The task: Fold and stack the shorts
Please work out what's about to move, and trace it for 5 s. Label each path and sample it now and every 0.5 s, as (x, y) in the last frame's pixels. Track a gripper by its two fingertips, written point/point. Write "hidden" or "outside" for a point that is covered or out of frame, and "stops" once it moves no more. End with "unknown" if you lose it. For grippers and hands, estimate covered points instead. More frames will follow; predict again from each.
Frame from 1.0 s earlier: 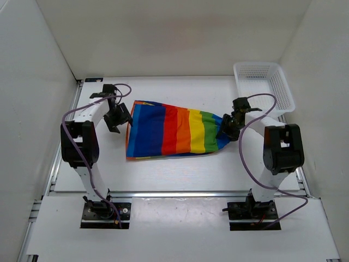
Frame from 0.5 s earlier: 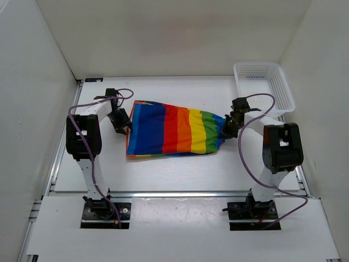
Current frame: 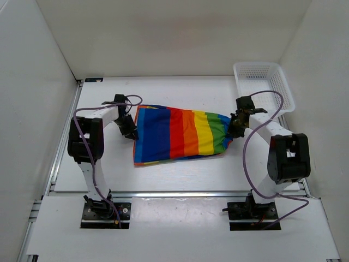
rainbow striped shorts: (178, 134) (182, 137) (176, 136) (167, 139) (165, 139) (166, 137) (166, 137) (165, 137) (163, 142) stops
robot's left gripper: (136, 139)/(138, 138) (137, 142)/(139, 141) (141, 141)/(141, 141) (142, 140)/(142, 140) (142, 140)/(142, 140) (142, 140)/(142, 140) (142, 140)/(142, 140) (143, 141)/(143, 141) (143, 141)/(143, 141) (132, 133)/(139, 129) (159, 124)/(159, 124)
robot's right gripper: (227, 137)/(227, 137) (232, 141)/(232, 141) (213, 123)/(213, 123) (172, 127)/(172, 127) (149, 131)/(162, 126) (161, 119)/(171, 117) (165, 140)/(166, 140) (156, 133)/(156, 133) (147, 142)/(147, 142) (143, 137)/(158, 130) (174, 132)/(174, 132)

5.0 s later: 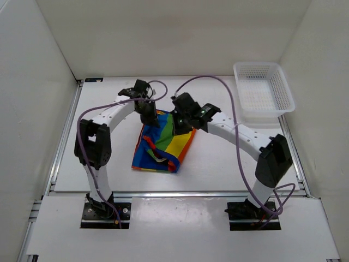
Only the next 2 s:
robot's left gripper: (159, 127)/(159, 127) (151, 145)/(151, 145) (151, 132)/(151, 132) (153, 131)/(153, 131) (131, 97)/(145, 93)
robot's right gripper: (173, 134)/(173, 134) (172, 165)/(172, 165) (176, 132)/(176, 132) (179, 130)/(179, 130) (196, 94)/(216, 94)

